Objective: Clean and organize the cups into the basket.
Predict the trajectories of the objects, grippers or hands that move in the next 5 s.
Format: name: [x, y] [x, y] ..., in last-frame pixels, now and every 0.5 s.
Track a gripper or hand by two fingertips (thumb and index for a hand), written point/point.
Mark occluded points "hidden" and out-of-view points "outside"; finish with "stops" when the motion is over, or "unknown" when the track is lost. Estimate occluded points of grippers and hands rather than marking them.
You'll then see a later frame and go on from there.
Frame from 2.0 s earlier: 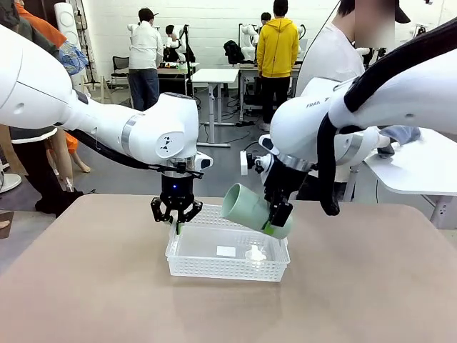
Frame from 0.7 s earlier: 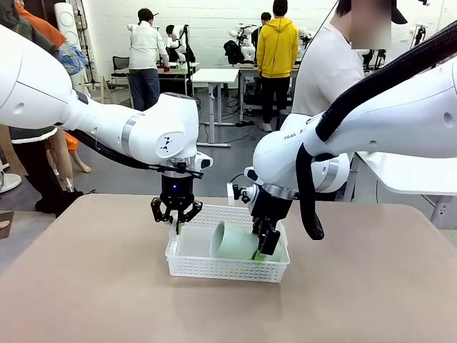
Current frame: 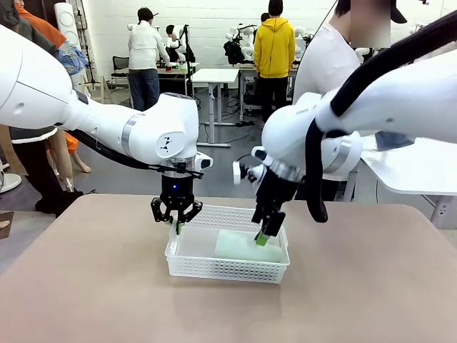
brown cup: hidden hidden [404, 110] [404, 109] [408, 142] [395, 223] [394, 247] stops
blue towel: [393, 134] [395, 136] [400, 139] [402, 153] [403, 158] [403, 158] [403, 158] [403, 158] [404, 152] [408, 122] [412, 92]
right gripper: [260, 244]/[253, 223] [319, 200]/[311, 175] [418, 212]/[407, 190] outside outside outside outside outside [452, 242]/[437, 220] [443, 256]/[425, 233] [433, 270]/[414, 246]
hand on the left: outside outside [418, 127]/[427, 134] [423, 127]/[427, 134] [413, 154]/[414, 164] [385, 216]/[383, 236] [377, 230]/[360, 256] [407, 171]/[410, 176] [409, 153]/[411, 160] outside outside
hand on the right: outside outside [403, 103]/[402, 112] [400, 104]/[401, 113] [411, 126]/[421, 127] [401, 142]/[412, 143] [400, 143]/[410, 146] [396, 140]/[405, 141] outside outside outside

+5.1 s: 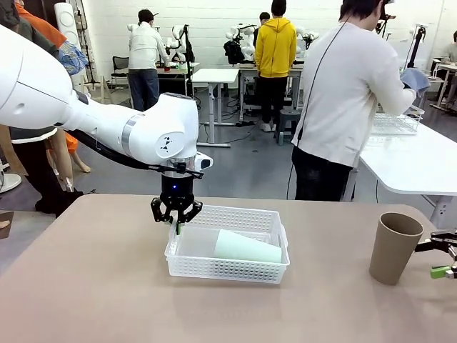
brown cup: [395, 248] [395, 248] [393, 248] [390, 249] [387, 249] [386, 247] [389, 200] [386, 168] [383, 141] [339, 151] [276, 177]
blue towel: [413, 86] [409, 82] [405, 93] [392, 126] [389, 120] [393, 118] [396, 124] hidden hidden hidden [390, 126]
right gripper: [431, 273]/[411, 249] [420, 276]/[403, 251] [409, 275]/[394, 250] [397, 273]/[386, 249] [383, 269]/[376, 252] [380, 267]/[376, 252] [383, 217]/[378, 205] [378, 185]/[374, 174] [374, 159]/[371, 150] [336, 172]/[332, 160] [282, 198]/[279, 184]
hand on the right: outside outside outside [391, 99]/[398, 106] [386, 94]/[391, 100] [384, 94]/[391, 99] [387, 99]/[393, 104] outside outside outside outside

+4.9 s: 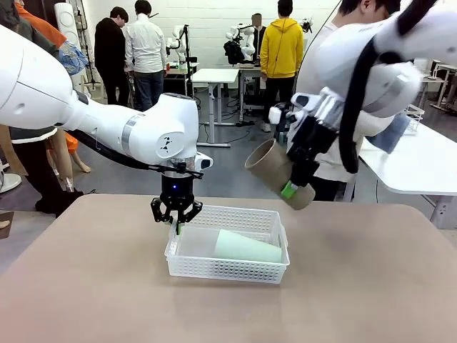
brown cup: [279, 174] [263, 189] [252, 201] [250, 212] [248, 221] [245, 226] [244, 228] stops
blue towel: [388, 127] [395, 121] [393, 128] [393, 129] [386, 130] hidden hidden [407, 130] [393, 126] [404, 114] [405, 112]
right gripper: [285, 195]/[282, 182] [271, 209]/[268, 194] [260, 221]/[259, 206] [257, 231]/[256, 215] [256, 240]/[255, 223] [256, 241]/[253, 223] [268, 219]/[260, 200] [287, 184]/[277, 167] [346, 193]/[333, 173] [405, 210]/[390, 189] [422, 226]/[408, 205]
hand on the left: outside outside outside outside outside outside outside [407, 116]/[413, 120] outside [413, 105]/[420, 106] [409, 109]/[416, 111]

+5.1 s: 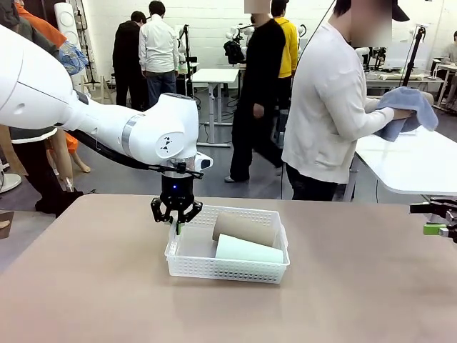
brown cup: [416, 104] [408, 107] [393, 143] [375, 207] [378, 249] [381, 252] [381, 252] [381, 252] [381, 252] [378, 251] [375, 251]
blue towel: [405, 113] [399, 144] [404, 161] [404, 161] [404, 161] [404, 161] [404, 161] [398, 160] [399, 152] [400, 141] [420, 133]
right gripper: [423, 229]/[410, 209] [423, 230]/[409, 209] [423, 229]/[409, 209] [423, 229]/[409, 209] [423, 229]/[409, 209] [421, 233]/[408, 213] [417, 244]/[405, 223] [410, 265]/[398, 241] [396, 271]/[385, 247] [385, 272]/[375, 247] [375, 270]/[361, 247]
hand on the left: [408, 110]/[416, 112] [401, 129]/[406, 133] [391, 151]/[396, 156] [364, 211]/[368, 226] [364, 233]/[356, 259] [373, 201]/[361, 224] [388, 158]/[389, 165] [401, 145]/[403, 152] [424, 114]/[428, 120] [434, 95]/[439, 100] [450, 102]/[452, 108]
hand on the right: outside [403, 101]/[403, 111] [401, 122]/[407, 127] [407, 141]/[422, 141] [403, 145]/[416, 146] [390, 147]/[402, 148] [367, 150]/[373, 148] outside outside outside outside

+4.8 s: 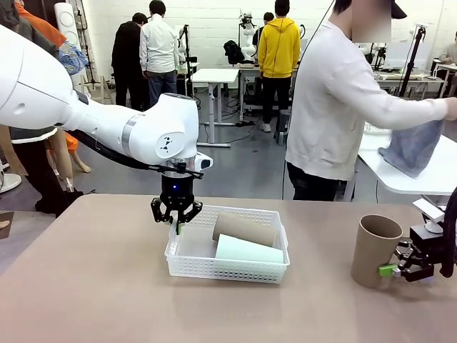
brown cup: [376, 251] [373, 250] [383, 225] [393, 199] [401, 179] [382, 174] [303, 164] [267, 187] [255, 210] [252, 219] [250, 223]
blue towel: [413, 144] [431, 116] [423, 131] [415, 146] [408, 158] [408, 160] [408, 161] [406, 160] [403, 158] stops
right gripper: [378, 271]/[367, 247] [369, 269]/[353, 247] [378, 242]/[365, 224] [386, 215]/[377, 201] [393, 194]/[387, 183] [375, 191]/[370, 180] [304, 185]/[301, 171] [272, 207]/[271, 191] [263, 228]/[262, 212] [260, 236]/[259, 220] [258, 237]/[255, 220]
hand on the left: [456, 101]/[456, 106] [439, 104]/[443, 109] [436, 124]/[441, 129] [433, 144]/[439, 149] [430, 160]/[437, 164] outside outside [437, 160]/[446, 164] [428, 159]/[439, 166] [418, 168]/[429, 176] [416, 175]/[427, 183]
hand on the right: outside [395, 91]/[401, 86] outside outside outside [372, 146]/[377, 141] outside outside outside [380, 142]/[390, 140] [376, 142]/[385, 139]

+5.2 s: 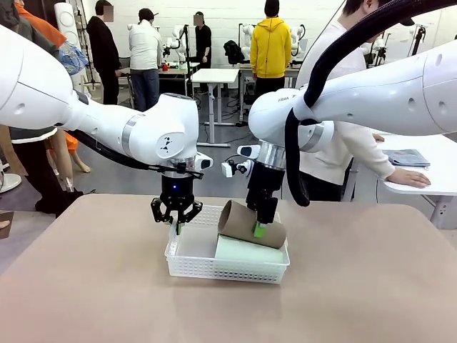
right gripper: [258, 237]/[255, 219] [266, 219]/[258, 201] [322, 193]/[308, 174] [378, 207]/[362, 185] [408, 230]/[393, 208] [410, 239]/[398, 218] [409, 239]/[398, 218] [409, 239]/[397, 218] [408, 239]/[397, 218] outside outside

